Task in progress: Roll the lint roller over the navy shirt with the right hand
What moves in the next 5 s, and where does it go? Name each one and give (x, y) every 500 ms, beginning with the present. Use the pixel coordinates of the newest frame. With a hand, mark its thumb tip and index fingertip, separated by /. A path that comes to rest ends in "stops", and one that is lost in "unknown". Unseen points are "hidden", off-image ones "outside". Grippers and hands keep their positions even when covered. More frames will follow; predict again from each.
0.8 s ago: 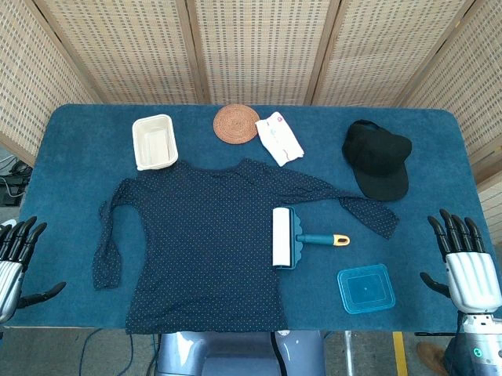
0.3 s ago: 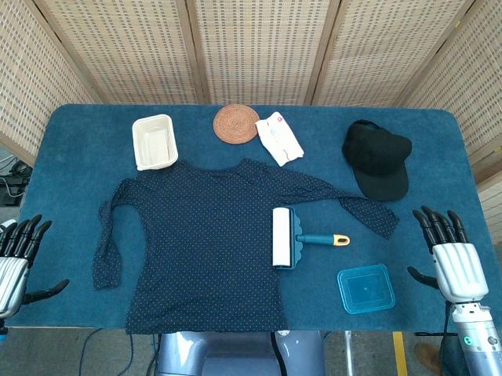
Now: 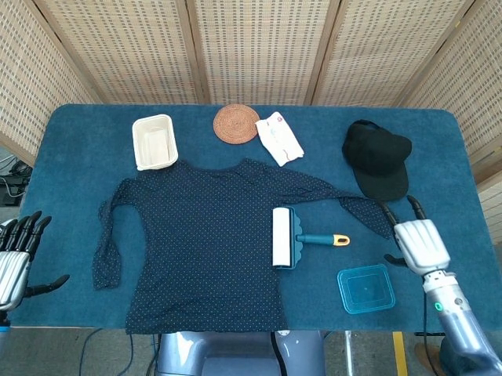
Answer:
teal lint roller with white roll: (296, 238) (296, 238) (296, 238) (297, 237) (293, 234) (271, 226) (257, 216) (270, 212) (246, 227) (223, 246) (250, 229)
right robot hand: (385, 256)/(380, 203) (337, 249)/(329, 219) (325, 248)/(318, 225) (324, 249)/(318, 229) (323, 245)/(317, 225) (297, 228)/(287, 214) (280, 211)/(268, 202) (294, 205)/(283, 195) (272, 217)/(261, 208) (250, 235)/(238, 226) (277, 220)/(265, 210)

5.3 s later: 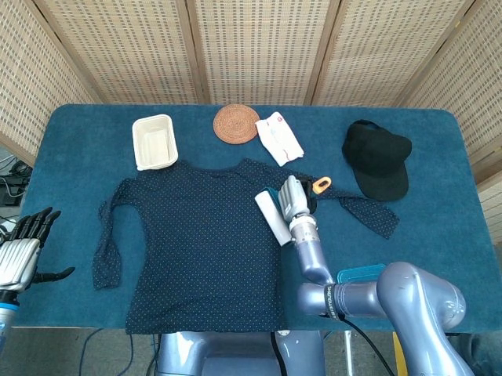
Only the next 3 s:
teal lint roller with white roll: (285, 210) (255, 229) (229, 249) (250, 236) (285, 215) stops
right robot hand: (311, 203)/(300, 193) (283, 220)/(272, 211) (257, 237)/(244, 228) (278, 225)/(266, 216) (315, 208)/(304, 198) (321, 201)/(309, 158) (392, 239)/(394, 189)

